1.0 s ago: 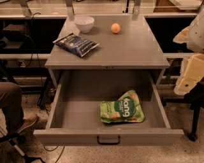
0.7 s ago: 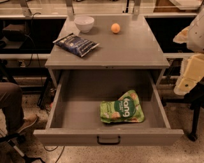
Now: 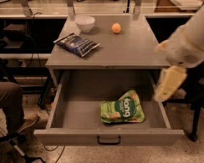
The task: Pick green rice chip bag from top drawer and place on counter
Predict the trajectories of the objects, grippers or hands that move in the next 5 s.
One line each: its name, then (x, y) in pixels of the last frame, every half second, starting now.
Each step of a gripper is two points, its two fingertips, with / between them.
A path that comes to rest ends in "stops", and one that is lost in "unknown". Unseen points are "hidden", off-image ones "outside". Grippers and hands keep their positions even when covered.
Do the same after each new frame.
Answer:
green rice chip bag: (123, 109) (123, 109) (123, 109) (123, 109) (123, 109) (123, 109) (123, 109) (122, 110) (120, 112) (119, 112) (120, 107)
robot gripper: (158, 100)/(155, 50) (134, 101)/(130, 58) (117, 99)/(114, 64) (119, 101)/(117, 66) (124, 106)/(122, 73) (126, 111)/(124, 79) (128, 115)/(126, 85) (128, 118)/(126, 91) (125, 118)/(123, 99) (124, 116)/(122, 101) (126, 109)/(125, 98)

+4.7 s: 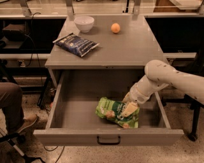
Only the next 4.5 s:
green rice chip bag: (119, 112) (121, 104) (127, 94) (134, 83) (140, 72) (143, 46) (135, 35) (126, 32) (127, 35) (128, 37)
robot gripper: (123, 115)/(122, 102) (127, 106)/(127, 96) (133, 96)/(134, 86) (140, 86)/(141, 76) (147, 76)/(149, 66) (149, 52)/(152, 42) (138, 40)/(142, 32) (129, 36)/(132, 28) (128, 40)/(133, 28) (130, 46)/(138, 28)

